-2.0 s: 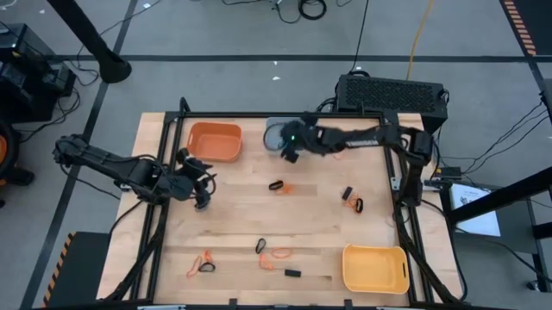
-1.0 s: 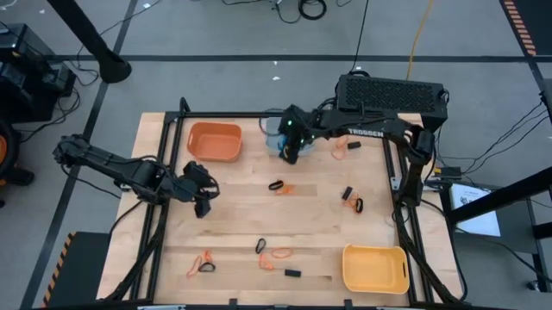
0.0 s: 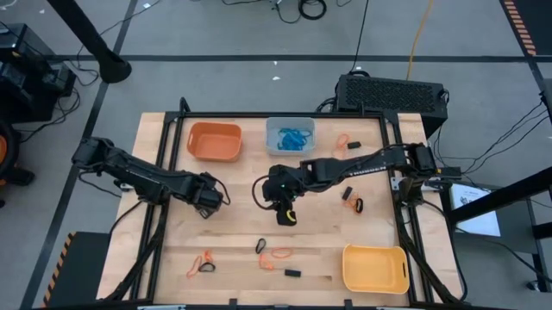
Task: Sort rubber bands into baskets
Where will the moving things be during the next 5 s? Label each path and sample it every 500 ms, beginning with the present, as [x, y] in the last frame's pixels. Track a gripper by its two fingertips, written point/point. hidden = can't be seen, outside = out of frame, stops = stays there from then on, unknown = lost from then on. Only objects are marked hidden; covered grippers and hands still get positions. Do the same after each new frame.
thin blue rubber band: hidden hidden hidden hidden hidden hidden hidden hidden hidden [222, 195] [233, 201]
robot's left gripper: [196, 192]/[201, 198] [193, 195]/[198, 201] [194, 197]/[196, 200] [201, 192]/[201, 192] [200, 193]/[202, 196] [203, 193]/[205, 197] [201, 193]/[204, 197] [203, 196]/[203, 196] [208, 191]/[208, 191] [215, 192]/[215, 192] [234, 197]/[234, 197]
robot's right gripper: [267, 208]/[266, 201] [266, 205]/[266, 199] [266, 205]/[266, 199] [265, 205]/[264, 198] [267, 206]/[266, 200] [265, 207]/[265, 201] [266, 207]/[265, 201] [266, 207]/[265, 201] [266, 207]/[265, 201] [253, 207]/[253, 200] [247, 211]/[246, 204]

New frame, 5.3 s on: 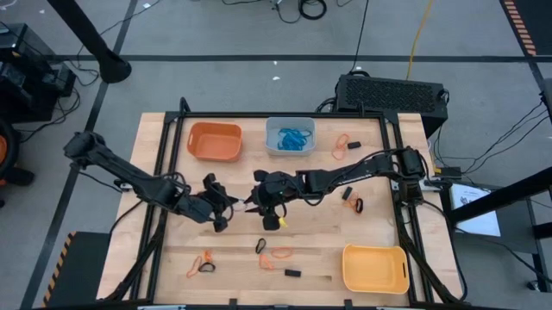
thin blue rubber band: [240, 205] [242, 206] [244, 208] [253, 193] [266, 166] [278, 150] [287, 143] [292, 142] hidden [292, 142] [292, 142]
robot's left gripper: [238, 200]/[238, 200] [244, 206]/[244, 206] [245, 206]/[245, 206] [243, 201]/[244, 207] [229, 178]/[232, 188] [224, 176]/[226, 186] [225, 180]/[226, 190] [226, 181]/[227, 192] [244, 190]/[242, 201] [272, 193]/[270, 203] [284, 187]/[283, 196]
robot's right gripper: [245, 211]/[244, 204] [245, 209]/[243, 196] [248, 209]/[248, 199] [249, 202]/[249, 202] [266, 167]/[266, 167] [284, 134]/[284, 134] [292, 129]/[293, 127] [292, 133]/[296, 128] [291, 181]/[293, 174] [308, 193]/[310, 185] [320, 180]/[324, 173]

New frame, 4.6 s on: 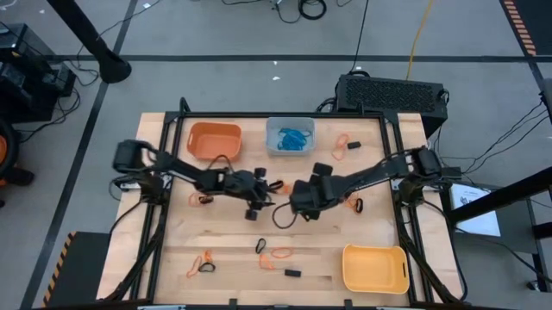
robot's left gripper: [277, 194]/[275, 204] [282, 185]/[281, 195] [281, 188]/[280, 194] [285, 178]/[285, 178] [242, 153]/[242, 153] [222, 144]/[222, 144] [221, 146]/[221, 147] [216, 140]/[221, 145] [218, 142]/[224, 148] stops
robot's right gripper: [310, 190]/[312, 182] [324, 179]/[329, 172] [329, 171]/[333, 163] [321, 173]/[325, 166] [319, 183]/[322, 176] [318, 182]/[321, 175] [317, 185]/[321, 178] [331, 189]/[335, 183] [346, 201]/[352, 195] [356, 198]/[362, 193] [354, 195]/[360, 190]

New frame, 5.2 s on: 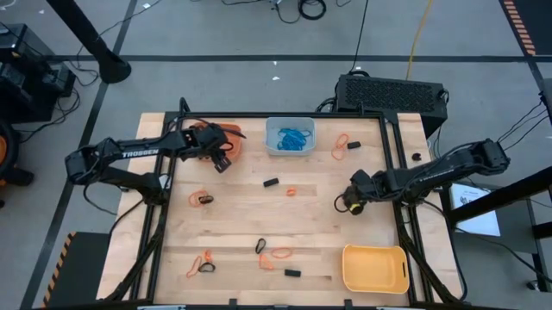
orange rubber band: hidden hidden [328, 190] [314, 189] [314, 189] [314, 189] [313, 191] hidden hidden hidden hidden
robot's left gripper: [219, 146]/[224, 152] [220, 136]/[225, 142] [253, 166]/[252, 174] [281, 188]/[279, 196] [308, 191]/[308, 199] [315, 194]/[315, 200] [314, 194]/[314, 195] [296, 178]/[296, 178] [233, 135]/[233, 135] [212, 131]/[213, 132] [214, 135]/[218, 140]
robot's right gripper: [354, 197]/[360, 192] [351, 195]/[351, 194] [328, 185]/[328, 185] [312, 181]/[312, 181] [312, 182]/[312, 182] [312, 183]/[312, 183] [312, 188]/[312, 188] [315, 194]/[316, 190] stops

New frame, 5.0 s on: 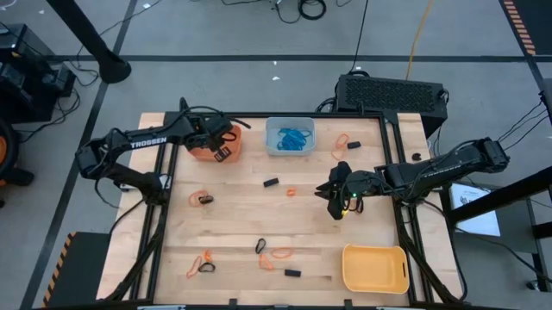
orange rubber band: [266, 262] [266, 262] [266, 262] [266, 262] [266, 262] [266, 262] [264, 257] [253, 220] [233, 167] [216, 146] hidden
robot's left gripper: [214, 135]/[218, 140] [245, 172]/[245, 178] [265, 240]/[261, 247] [273, 258]/[268, 265] [269, 260]/[265, 266] [267, 259]/[265, 262] [271, 260]/[271, 261] [263, 216]/[263, 216] [229, 140]/[229, 140] [211, 130]/[212, 132] [206, 149]/[209, 154]

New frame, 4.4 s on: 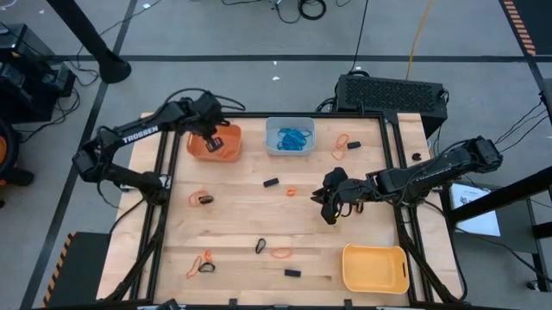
robot's left gripper: [212, 129]/[213, 130] [208, 139]/[211, 144] [192, 183]/[194, 187] [193, 191]/[196, 196] [193, 195]/[197, 200] [199, 196]/[199, 196] [195, 177]/[195, 177] [209, 152]/[209, 152] [211, 141]/[211, 141] [207, 140]/[211, 146] [202, 179]/[205, 185]

